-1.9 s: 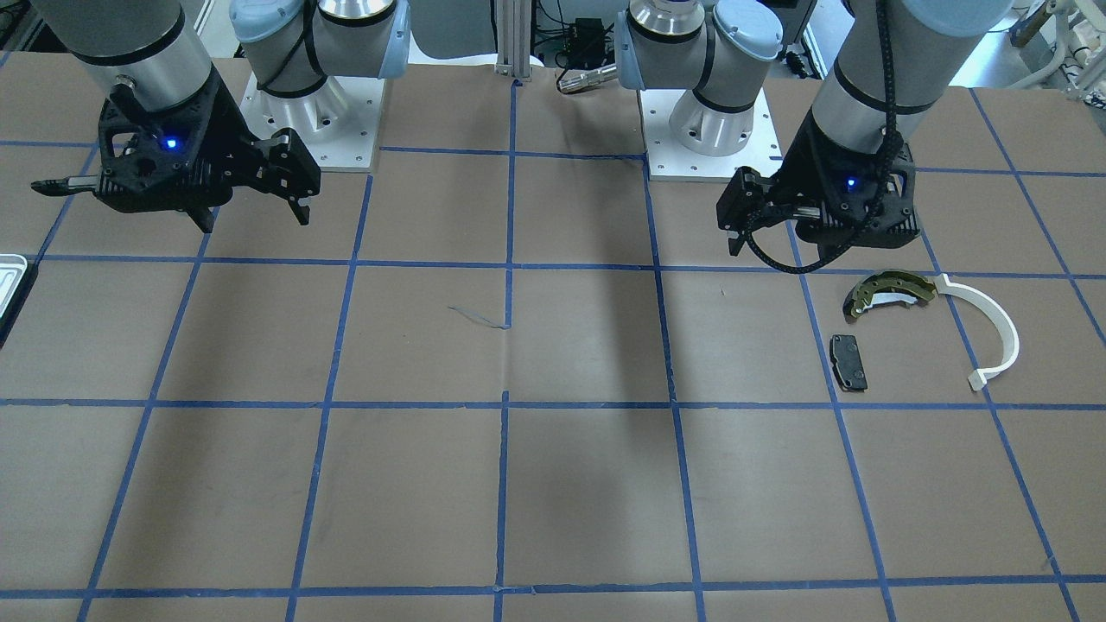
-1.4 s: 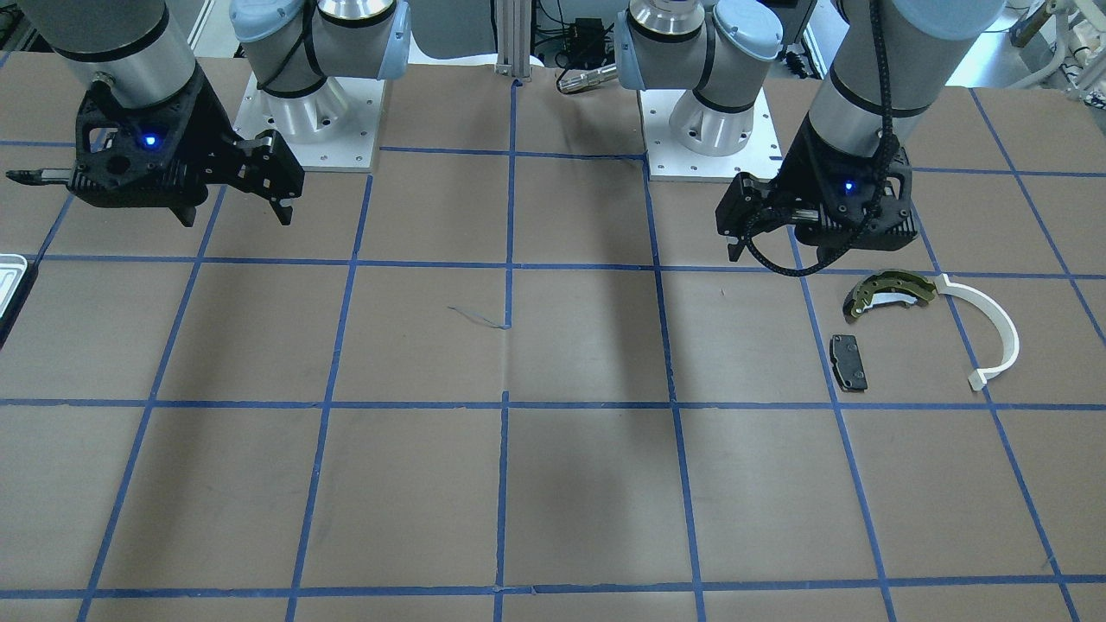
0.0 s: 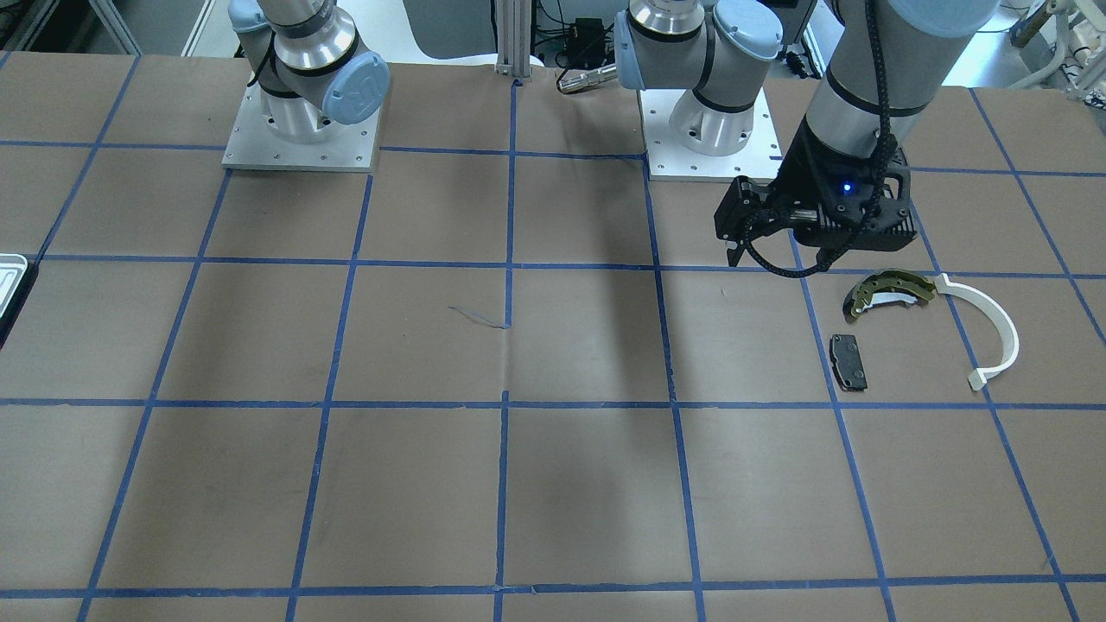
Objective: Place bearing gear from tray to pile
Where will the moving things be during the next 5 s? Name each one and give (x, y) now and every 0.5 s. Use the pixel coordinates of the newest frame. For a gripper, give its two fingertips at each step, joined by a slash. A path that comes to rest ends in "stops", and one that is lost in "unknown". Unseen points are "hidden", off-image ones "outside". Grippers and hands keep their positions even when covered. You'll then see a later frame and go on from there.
robot's right gripper: outside outside outside outside outside outside outside outside outside (103, 347)/(87, 342) (328, 349)/(311, 345)

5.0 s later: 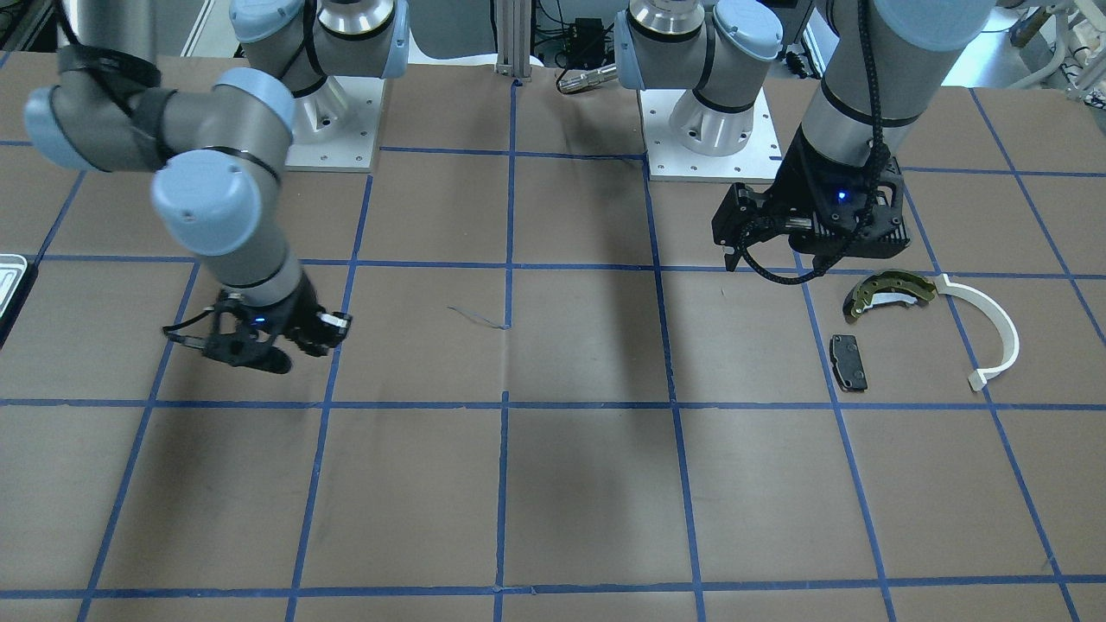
robot's left gripper: (810, 271)/(731, 266) (810, 272)/(730, 267) (810, 272)/(731, 267) (809, 274)/(730, 269) (797, 284)/(720, 279) (714, 295)/(645, 289) (629, 298)/(566, 296) (594, 308)/(536, 306) (588, 314)/(533, 312) (581, 319)/(541, 317) (578, 321)/(544, 320)
robot's right gripper: (320, 349)/(303, 346) (493, 321)/(478, 318) (562, 317)/(546, 315) (559, 338)/(504, 331) (416, 347)/(351, 341) (195, 340)/(127, 337) (39, 317)/outside outside outside outside outside

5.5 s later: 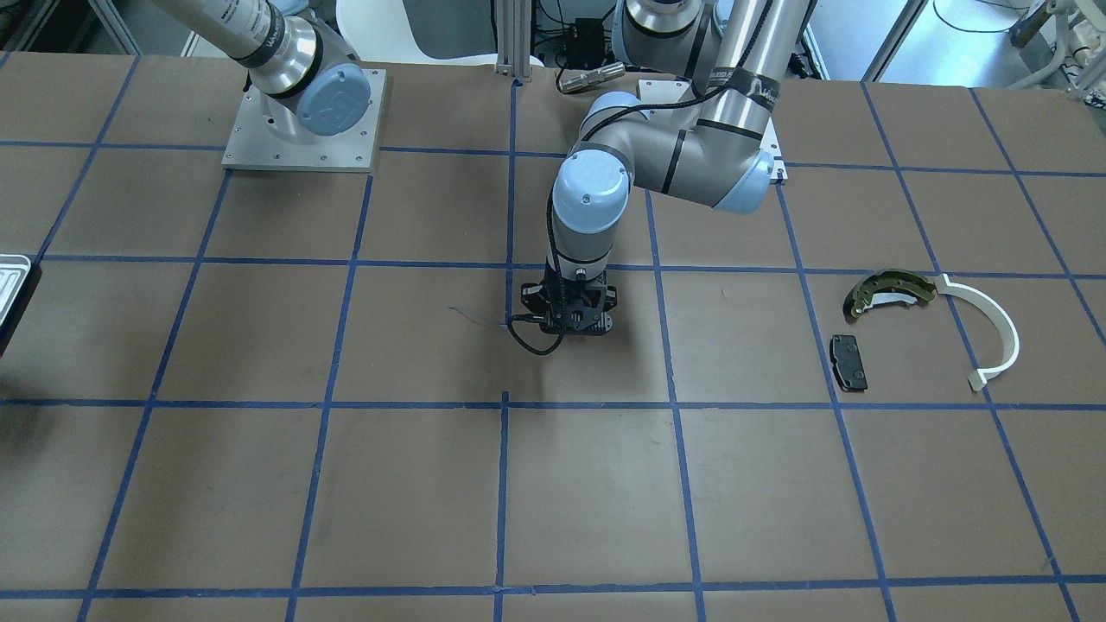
robot's left gripper: (570, 326)/(555, 325) (620, 352)/(605, 351) (773, 374)/(757, 373) (893, 364)/(878, 362) (916, 359)/(901, 356) (906, 361)/(891, 358) (901, 358)/(886, 355) (922, 359)/(880, 351) (955, 378)/(888, 366) (784, 382)/(715, 376) (641, 362)/(577, 362)
robot's right gripper: outside (26, 382)/(6, 382) (286, 372)/(267, 370) (497, 326)/(480, 322) (571, 315)/(557, 310) (581, 327)/(544, 317) (499, 351)/(434, 340) (321, 304)/(242, 291) (292, 243)/(199, 233) (279, 242)/(183, 236) (265, 235)/(169, 236)

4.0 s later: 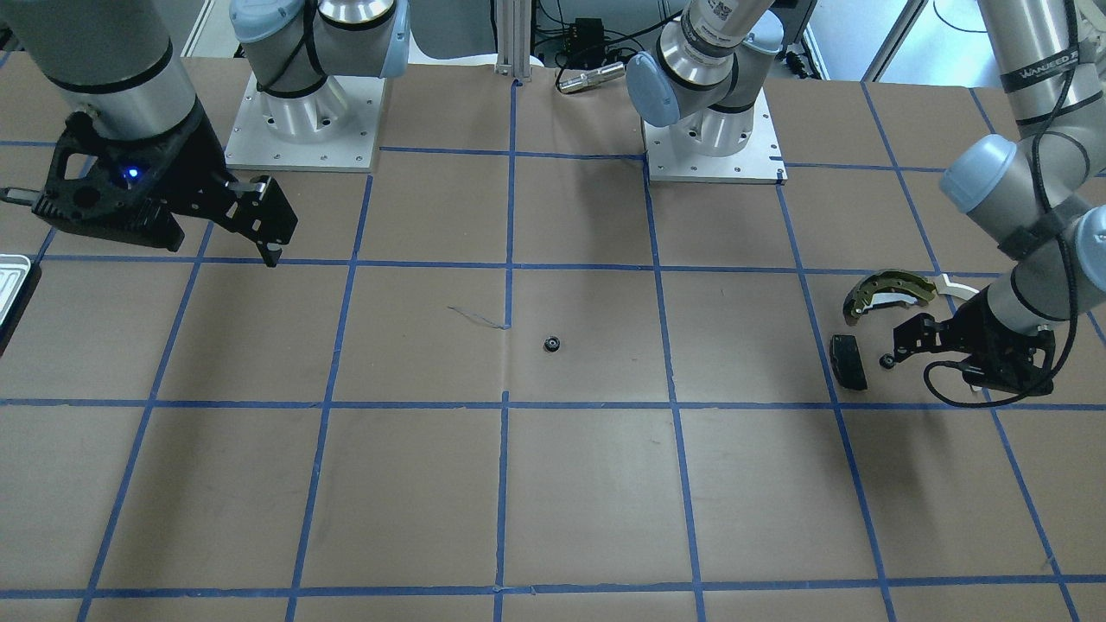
robot's left gripper: (953, 379)/(886, 367) (780, 382)/(710, 376) (639, 362)/(575, 362) (596, 350)/(537, 350) (593, 342)/(537, 344) (584, 343)/(543, 345) (582, 342)/(542, 343) (570, 341)/(547, 342) (585, 353)/(570, 353) (741, 373)/(723, 372) (912, 364)/(895, 363)
robot's right gripper: (293, 242)/(200, 233) (277, 242)/(182, 236) (265, 235)/(169, 235) (279, 232)/(184, 235) (284, 243)/(191, 247) (274, 262)/(180, 265) (279, 241)/(187, 245) (307, 195)/(217, 201) (305, 172)/(214, 177) (298, 156)/(207, 161) (299, 172)/(209, 177)

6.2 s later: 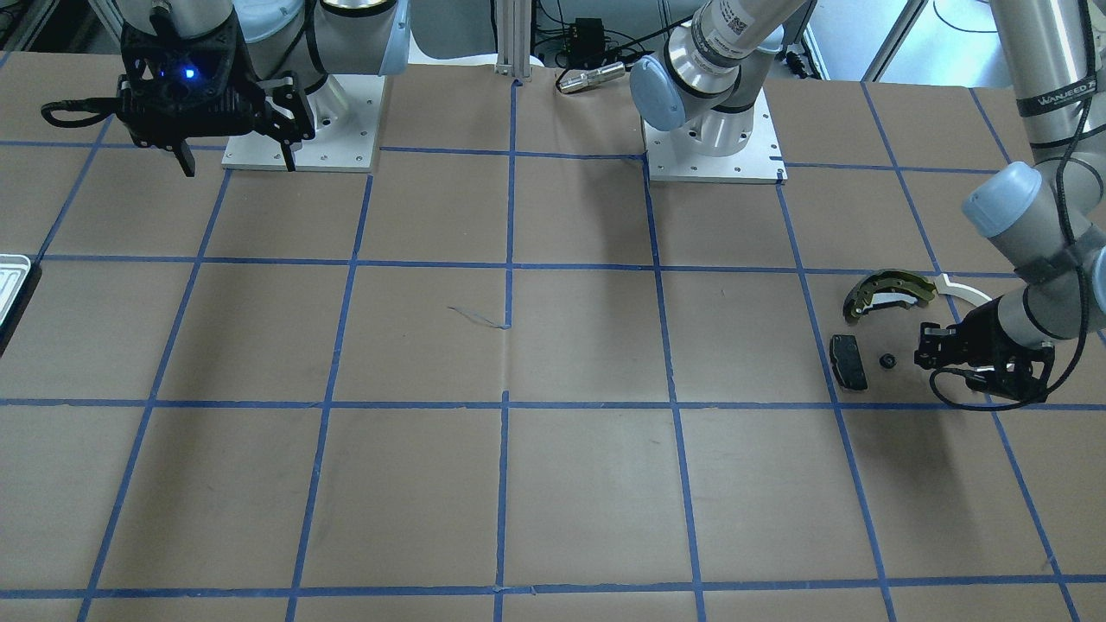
robot's left gripper: (930, 362)/(916, 359) (924, 363)/(910, 360) (913, 359)/(900, 355) (915, 357)/(898, 353) (941, 359)/(904, 351) (996, 352)/(931, 342) (958, 316)/(875, 308) (841, 280)/(753, 269) (778, 245)/(696, 230) (789, 229)/(708, 216) (796, 226)/(716, 214)
robot's right gripper: (291, 166)/(198, 170) (308, 160)/(216, 168) (312, 161)/(221, 170) (307, 159)/(215, 165) (307, 160)/(216, 164) (309, 161)/(218, 166) (307, 161)/(216, 165) (306, 161)/(215, 165) (305, 165)/(213, 168) (295, 195)/(201, 199) (290, 216)/(193, 221)

